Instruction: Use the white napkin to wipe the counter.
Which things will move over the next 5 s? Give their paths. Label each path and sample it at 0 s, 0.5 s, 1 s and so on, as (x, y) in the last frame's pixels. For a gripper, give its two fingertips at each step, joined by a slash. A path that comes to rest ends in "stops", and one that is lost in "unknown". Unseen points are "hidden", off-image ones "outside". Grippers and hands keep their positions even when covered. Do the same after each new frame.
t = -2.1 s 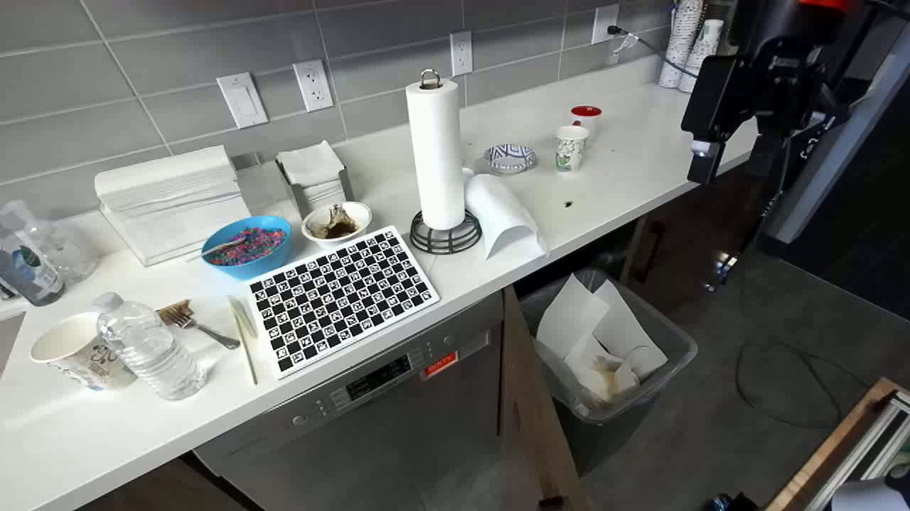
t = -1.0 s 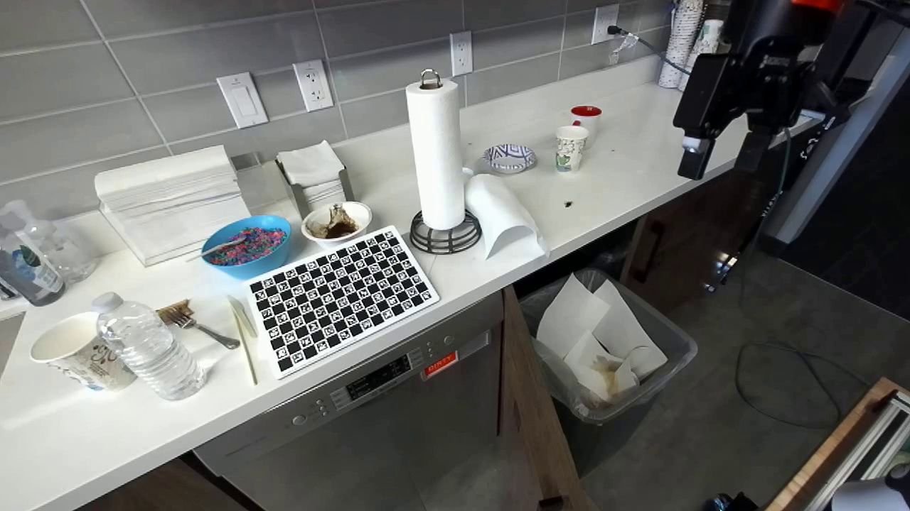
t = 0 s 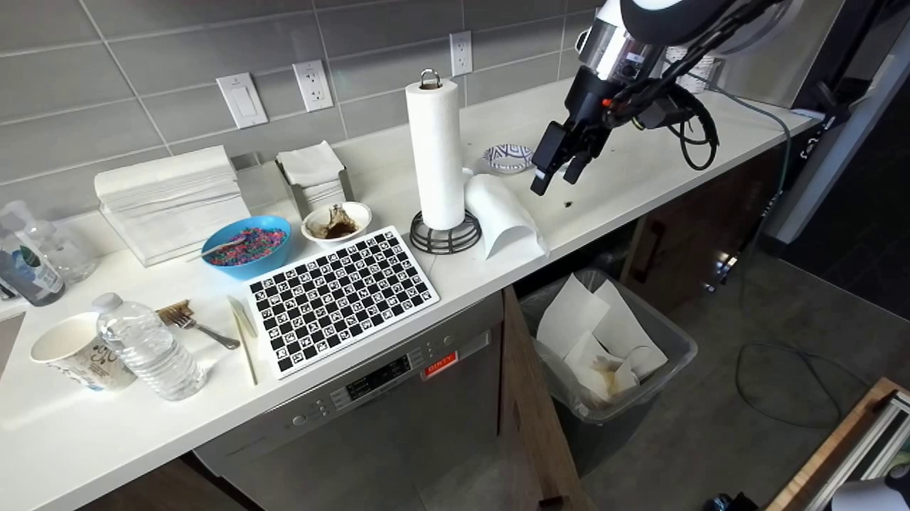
white napkin: (503, 217) (503, 217) (503, 217) (503, 217) (503, 217) (504, 218) (506, 219) (506, 220) (509, 224) (525, 248) (539, 241)
gripper: (570, 181)/(541, 192) (574, 173)/(545, 185) (568, 142)/(533, 161) (552, 157)/(517, 176) (525, 176)/(494, 193) (508, 186)/(479, 204) (499, 199)/(480, 211) (492, 208)/(489, 210) (494, 216)/(493, 217) (510, 241)/(510, 241) (524, 231)/(524, 231)

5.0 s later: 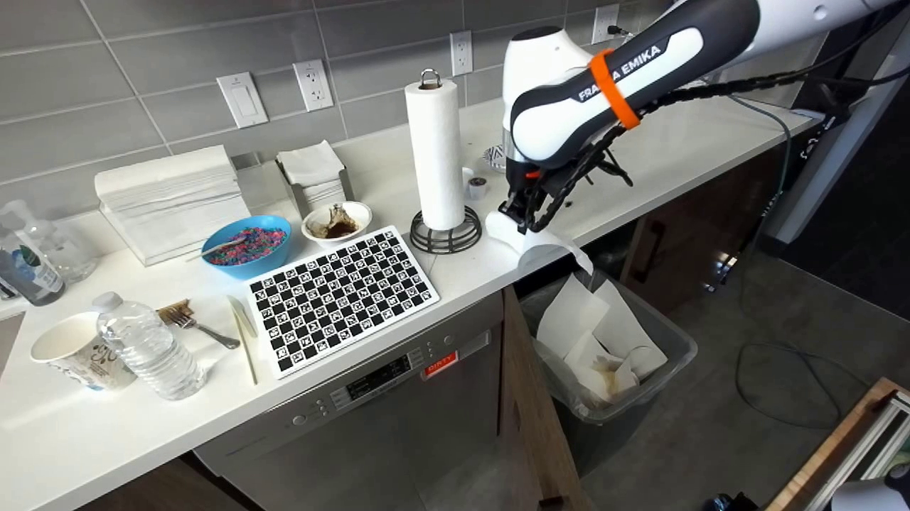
white napkin: (539, 241) (567, 200) (598, 164) (615, 142) (613, 136) (605, 138) (596, 145) (589, 153) (591, 175) (594, 197) (605, 201)
gripper: (524, 231)/(524, 231) (552, 174)/(552, 174) (584, 129)/(584, 129) (604, 110)/(604, 111) (604, 108)/(603, 108) (598, 111)/(597, 111) (589, 122)/(588, 123) (582, 128)/(582, 129) (578, 126)/(576, 127) (583, 121)/(562, 135) (588, 115)/(556, 135)

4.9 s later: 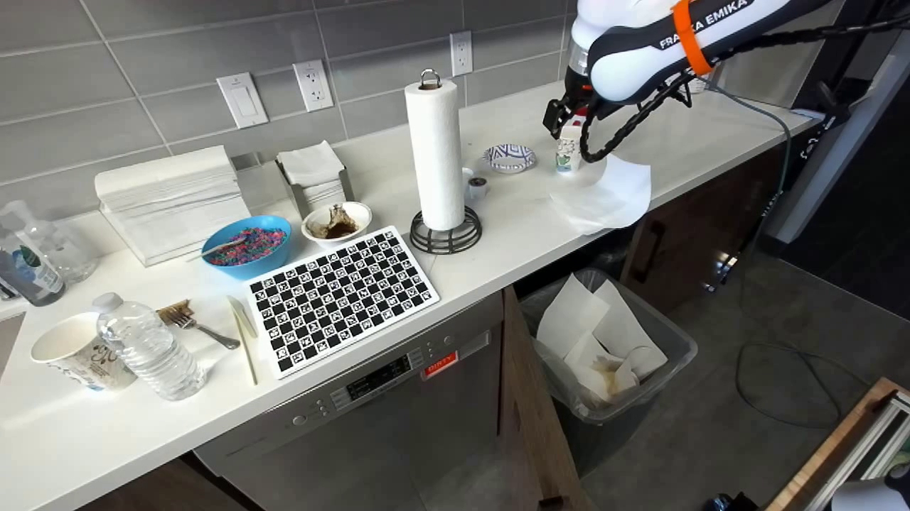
gripper: (588, 115)/(556, 135) (584, 109)/(551, 129) (601, 120)/(563, 138) (603, 122)/(564, 140) (630, 145)/(592, 159) (616, 162)/(583, 174) (607, 183)/(577, 195) (604, 192)/(575, 203) (598, 201)/(577, 209) (586, 203)/(582, 204) (581, 195)/(581, 195)

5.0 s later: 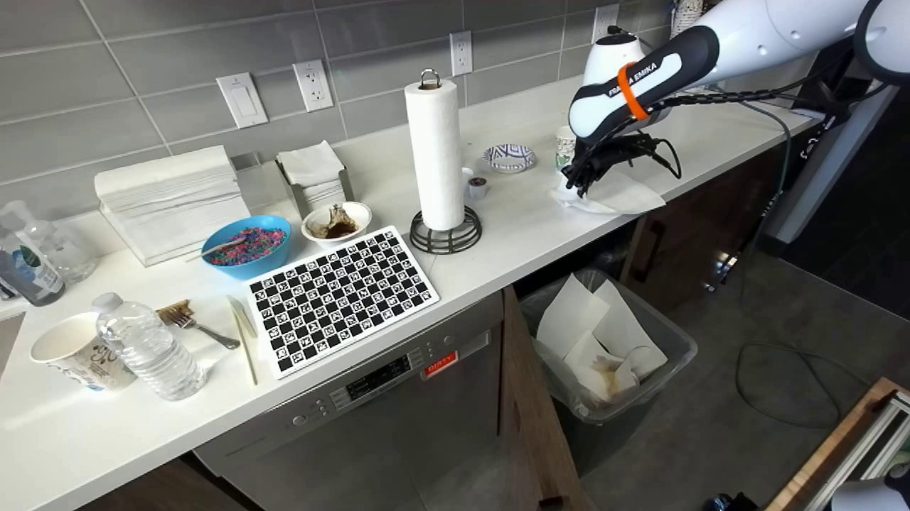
white napkin: (609, 190) (597, 180) (592, 180) (589, 184) (589, 187) (591, 191) (597, 197) (608, 207) (624, 230) (632, 242) (624, 233)
gripper: (581, 195)/(581, 195) (573, 180)/(573, 180) (565, 185)/(565, 185) (558, 191)/(557, 191) (554, 192)/(554, 192) (558, 196)/(558, 197) (565, 203)/(564, 203) (576, 216)/(576, 216) (597, 241)/(597, 241) (611, 245)/(611, 245) (611, 203)/(610, 203)

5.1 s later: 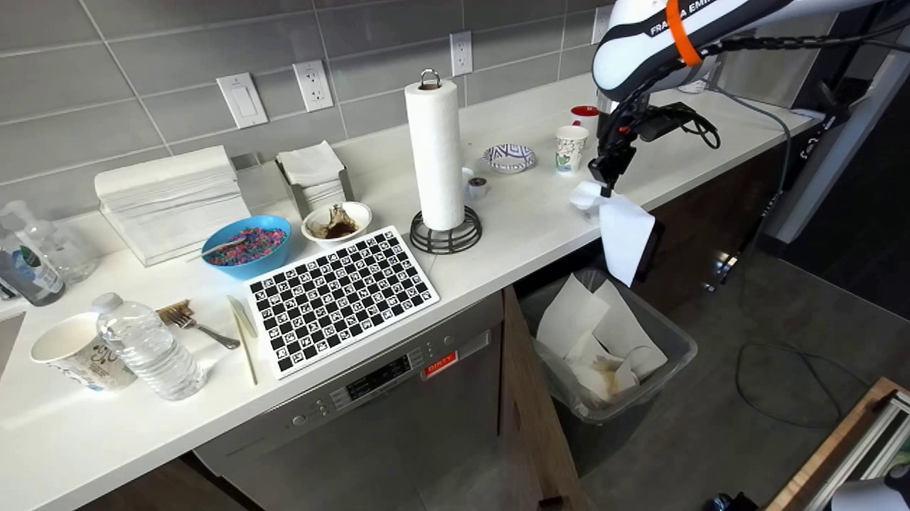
white napkin: (620, 229) (603, 195) (597, 191) (597, 193) (603, 201) (612, 210) (626, 230) (631, 250) (616, 217) (588, 176) (563, 149)
gripper: (607, 195)/(606, 195) (592, 173)/(592, 173) (579, 179)/(579, 180) (575, 192)/(575, 192) (576, 203)/(576, 203) (585, 216)/(585, 216) (609, 239)/(609, 239) (619, 234)/(619, 234) (606, 185)/(606, 185) (583, 145)/(582, 145) (563, 119)/(563, 120)

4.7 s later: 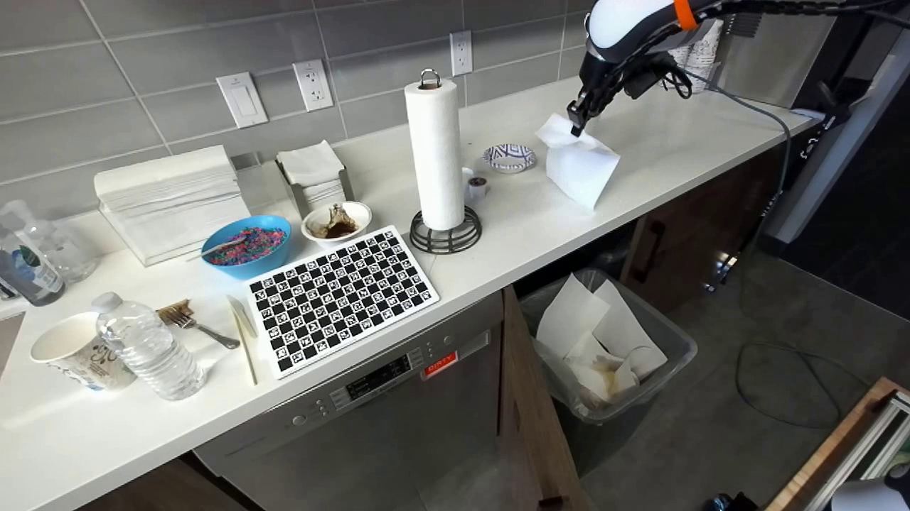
white napkin: (577, 162) (556, 143) (550, 152) (546, 162) (546, 168) (546, 174) (547, 180) (549, 185) (551, 189) (557, 194) (572, 203)
gripper: (577, 135)/(576, 135) (556, 115)/(555, 115) (542, 117)/(541, 117) (545, 146)/(544, 146) (540, 165)/(539, 165) (537, 175)/(537, 175) (537, 178)/(537, 178) (540, 184)/(540, 184) (539, 192)/(538, 192) (545, 195)/(545, 195) (563, 208)/(563, 208)

